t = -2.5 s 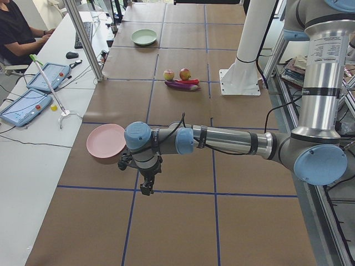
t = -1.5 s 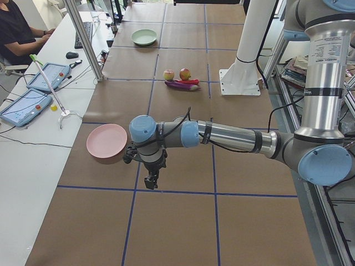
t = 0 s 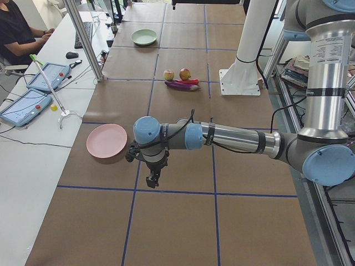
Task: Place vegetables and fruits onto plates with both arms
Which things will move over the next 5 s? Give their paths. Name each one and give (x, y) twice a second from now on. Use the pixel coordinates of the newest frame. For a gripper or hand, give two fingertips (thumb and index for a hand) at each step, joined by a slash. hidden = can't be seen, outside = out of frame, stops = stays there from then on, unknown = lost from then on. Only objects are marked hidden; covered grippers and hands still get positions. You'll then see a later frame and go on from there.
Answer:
red pomegranate: (185, 74) (185, 74) (185, 74) (185, 74) (185, 74) (185, 74) (179, 66) (168, 51) (158, 35) (150, 28) (146, 29)
robot's left gripper: (157, 184)/(165, 166) (156, 182)/(165, 164) (155, 181)/(164, 163) (153, 182)/(162, 164) (153, 181)/(163, 164) (154, 181)/(163, 164) (153, 181)/(163, 163) (152, 179)/(162, 161) (150, 175)/(159, 158) (150, 173)/(158, 156) (150, 171)/(159, 154)
robot's right gripper: (174, 11)/(173, 7) (172, 26)/(174, 22) (179, 53)/(182, 48) (182, 71)/(187, 66) (182, 76)/(187, 70) (181, 79)/(186, 73) (180, 70)/(184, 66) (169, 44)/(172, 39) (156, 31)/(157, 25) (149, 33)/(151, 27) (149, 32)/(151, 26)

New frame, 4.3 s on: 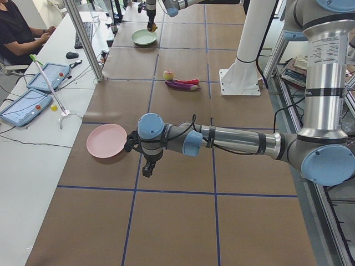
red pomegranate: (152, 27) (148, 29) (143, 30) (142, 31) (143, 31) (144, 31) (144, 31) (142, 31) stops
purple eggplant: (182, 86) (182, 86) (182, 86) (182, 86) (182, 86) (182, 86) (182, 86) (181, 86) (180, 86) (166, 93) (152, 100)
robot's left gripper: (150, 173)/(158, 156) (150, 173)/(158, 156) (151, 162)/(159, 146) (155, 120)/(161, 106) (171, 90)/(176, 78) (183, 86)/(187, 77) (182, 88)/(186, 80) (179, 87)/(183, 79) (175, 89)/(179, 82) (176, 88)/(177, 85) (154, 91)/(154, 87)
robot's right gripper: (151, 31)/(153, 26) (149, 33)/(151, 27) (147, 29)/(150, 23) (147, 21)/(149, 15) (148, 19)/(150, 15) stops

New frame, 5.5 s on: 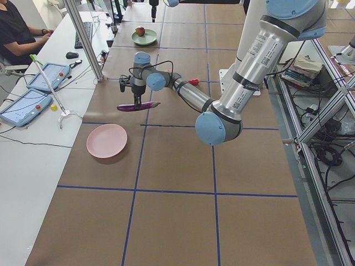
yellow-pink peach: hidden (169, 75) (169, 75) (169, 75) (169, 75) (169, 75) (168, 74) (167, 74) (157, 57) (146, 38) (144, 33)
purple eggplant: (138, 107) (113, 139) (110, 143) stops
robot's left gripper: (129, 122)/(128, 118) (112, 144)/(110, 140) (111, 142)/(108, 132) (114, 139)/(112, 127) (115, 138)/(112, 126) (115, 137)/(112, 125) (115, 137)/(112, 124) (118, 131)/(115, 118) (135, 113)/(132, 101) (144, 106)/(141, 94) (152, 98)/(150, 86)
robot's right gripper: (155, 26)/(156, 22) (160, 39)/(161, 35) (165, 58)/(168, 53) (167, 71)/(171, 65) (167, 75)/(172, 69) (167, 78)/(171, 72) (168, 80)/(171, 75) (158, 67)/(162, 63) (146, 42)/(149, 38) (144, 34)/(146, 29) (145, 35)/(147, 28)

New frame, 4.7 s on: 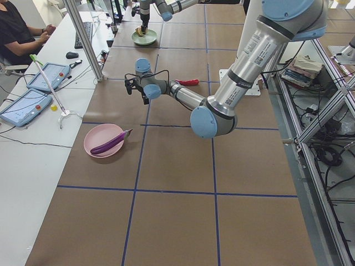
yellow-pink peach: (142, 32) (145, 34) (149, 36) stops
red chili pepper: (187, 82) (187, 82) (187, 82) (187, 82) (187, 82) (187, 82) (176, 86) (153, 92) (131, 100) (106, 124) (105, 131)
hand on the left: (45, 33)/(49, 33) (45, 33)/(49, 33) (45, 33)/(49, 33) (45, 33)/(50, 33) (45, 34)/(50, 33) (45, 34)/(50, 33) (45, 35)/(50, 34) (45, 37)/(50, 36) (45, 40)/(49, 39) (41, 48)/(44, 47) (41, 49)/(44, 48)
hand on the right: (52, 29)/(57, 27) (52, 30)/(56, 28) (52, 31)/(55, 29) (52, 31)/(55, 28) (52, 30)/(55, 28) (52, 30)/(55, 28) (52, 32)/(55, 29) (50, 34)/(54, 32) (49, 36)/(53, 34) stops
robot's left gripper: (145, 104)/(142, 93) (158, 94)/(156, 82) (170, 85)/(170, 74) (179, 85)/(181, 76) (185, 86)/(186, 79) (186, 86)/(187, 81) (185, 80)/(185, 78) (158, 83)/(157, 81) (123, 109)/(122, 107) (104, 130)/(103, 128) (103, 133)/(99, 122)
robot's right gripper: (144, 35)/(146, 29) (144, 34)/(146, 27) (142, 26)/(143, 19) (143, 23)/(145, 17) (144, 23)/(146, 18) (144, 23)/(146, 18) (145, 23)/(147, 18) (147, 22)/(149, 17) (150, 22)/(152, 17) stops

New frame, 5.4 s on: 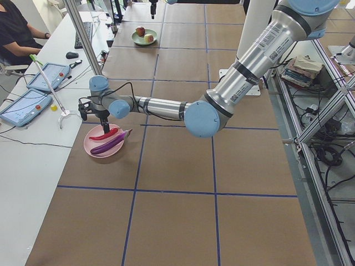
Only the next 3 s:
robot's left gripper: (108, 135)/(105, 121) (108, 152)/(114, 136) (115, 168)/(124, 150) (153, 180)/(159, 161) (158, 182)/(162, 162) stops
robot's right gripper: (154, 18)/(156, 14) (160, 8)/(161, 4) (167, 0)/outside (173, 1)/outside (175, 2)/outside (179, 3)/outside (179, 5)/(179, 0)

